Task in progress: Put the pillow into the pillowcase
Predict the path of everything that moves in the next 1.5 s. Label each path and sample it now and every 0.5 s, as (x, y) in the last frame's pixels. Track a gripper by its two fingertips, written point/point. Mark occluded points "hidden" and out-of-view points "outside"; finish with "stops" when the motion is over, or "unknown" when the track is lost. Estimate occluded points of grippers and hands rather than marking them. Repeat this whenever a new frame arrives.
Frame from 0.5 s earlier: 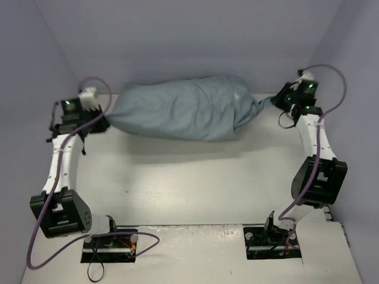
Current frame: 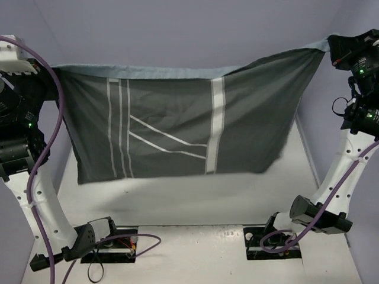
pillow in grey striped pillowcase: (185, 120) (192, 155) (189, 158) (189, 159)
robot's left gripper: (59, 67)/(59, 67) (99, 110)/(109, 106) (46, 75)/(67, 68) (67, 100)/(88, 96)
robot's right gripper: (331, 36)/(331, 36) (281, 74)/(292, 80) (306, 53)/(329, 60) (290, 66)/(317, 70)

